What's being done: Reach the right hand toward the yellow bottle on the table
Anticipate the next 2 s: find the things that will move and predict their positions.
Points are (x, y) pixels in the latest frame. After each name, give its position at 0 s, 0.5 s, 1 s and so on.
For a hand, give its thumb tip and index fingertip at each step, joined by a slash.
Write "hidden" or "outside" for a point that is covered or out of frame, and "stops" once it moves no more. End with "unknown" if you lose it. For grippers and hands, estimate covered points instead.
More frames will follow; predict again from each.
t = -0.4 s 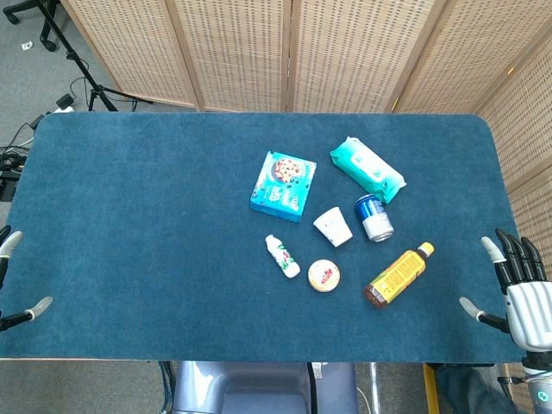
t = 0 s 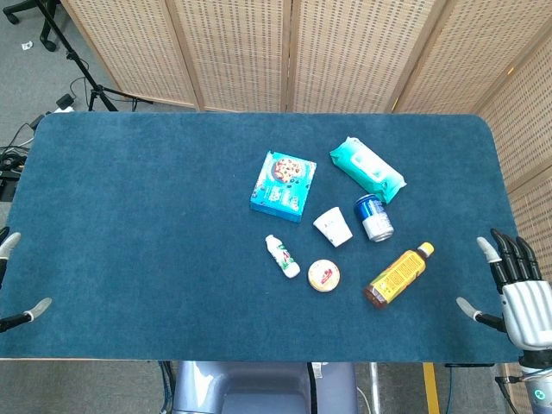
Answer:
left robot hand: (50, 299)/(19, 234) (53, 299)/(24, 233) (55, 293)/(27, 227) (56, 289)/(28, 224) (56, 288)/(28, 223)
right robot hand: (458, 298)/(480, 238) (452, 272)/(461, 224) (408, 260)/(396, 222) (371, 254)/(347, 222) (355, 254)/(333, 224)

